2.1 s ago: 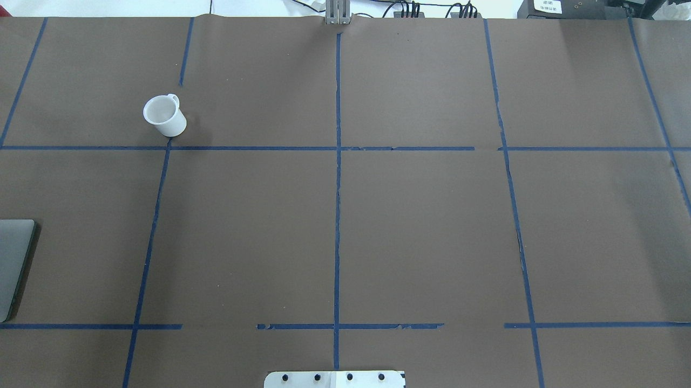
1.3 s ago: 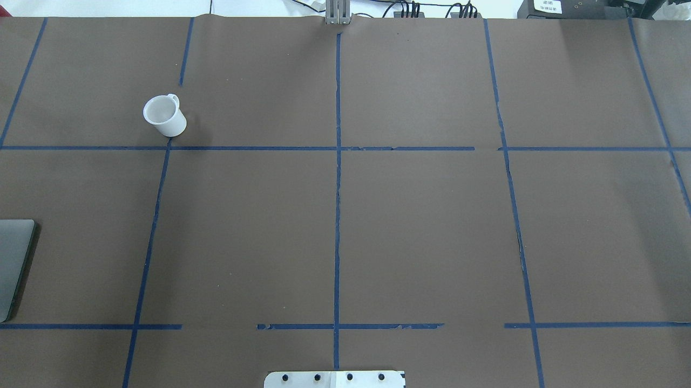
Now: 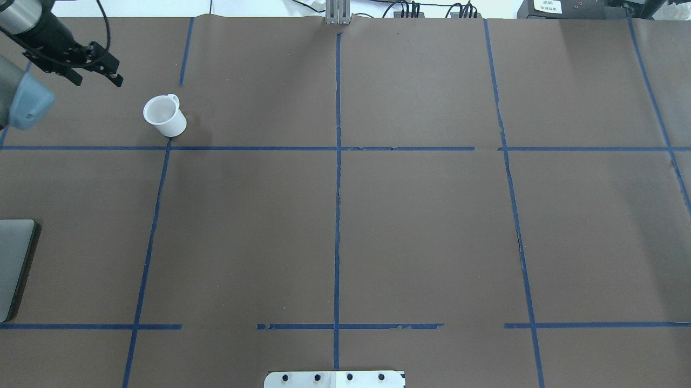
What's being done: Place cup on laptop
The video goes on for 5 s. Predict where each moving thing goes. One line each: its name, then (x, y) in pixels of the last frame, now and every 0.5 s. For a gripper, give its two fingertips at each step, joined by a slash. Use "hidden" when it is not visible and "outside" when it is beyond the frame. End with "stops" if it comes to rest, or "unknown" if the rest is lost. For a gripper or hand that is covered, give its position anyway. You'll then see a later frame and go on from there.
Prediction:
white cup: (165, 115) (166, 116) (167, 116) (167, 116) (148, 109) (111, 115) (32, 160) hidden hidden hidden hidden
gripper: (121, 84)/(80, 84) (141, 91)/(110, 90) (161, 97)/(140, 95) (181, 104)/(171, 101) (163, 96)/(154, 93) (126, 101)/(118, 99) (52, 144)/(44, 143) outside outside outside outside

